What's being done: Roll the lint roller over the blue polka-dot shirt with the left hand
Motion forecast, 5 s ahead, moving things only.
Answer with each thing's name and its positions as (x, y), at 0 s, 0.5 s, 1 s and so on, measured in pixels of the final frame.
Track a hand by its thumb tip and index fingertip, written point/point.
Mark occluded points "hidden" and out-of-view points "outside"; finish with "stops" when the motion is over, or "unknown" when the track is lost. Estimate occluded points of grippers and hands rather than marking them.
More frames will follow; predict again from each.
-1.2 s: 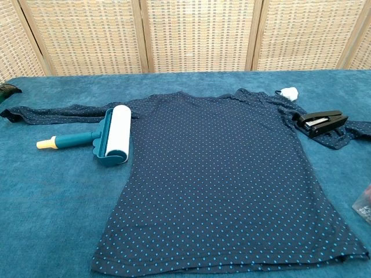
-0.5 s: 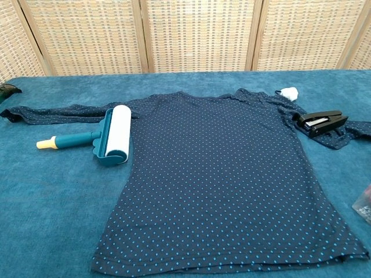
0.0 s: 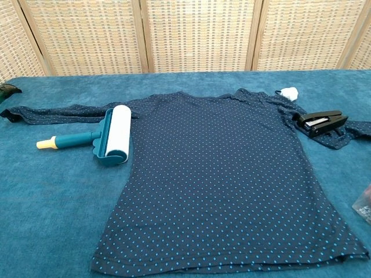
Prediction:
teal and white lint roller: (99, 137) (99, 137) (99, 137) (99, 137) (99, 137) (100, 129) (117, 123) (134, 130) (149, 137) (179, 140) (194, 144)
left robot hand: outside outside (29, 122)/(38, 104) (51, 138)/(58, 122) (67, 147)/(69, 132) (74, 141)/(73, 124) (88, 133)/(88, 116) (105, 136)/(107, 120) (119, 141)/(123, 125) (149, 145)/(152, 128) (161, 149)/(166, 132)

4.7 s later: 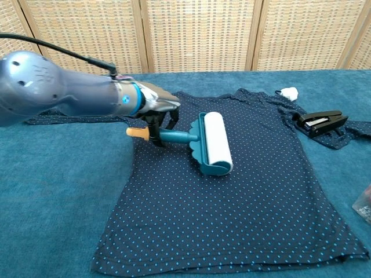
teal and white lint roller: (195, 141) (192, 145) (135, 144) (134, 144) (150, 142) (185, 141) (191, 141) (147, 139) (101, 136) (87, 144) (87, 144)
left robot hand: (164, 146)/(168, 129) (159, 151)/(165, 134) (104, 148)/(110, 132) (104, 151)/(109, 134) (120, 150)/(125, 133) (155, 148)/(158, 131) (160, 148)/(163, 131) (117, 145)/(121, 128) (71, 141)/(81, 120) (54, 144)/(91, 103) outside

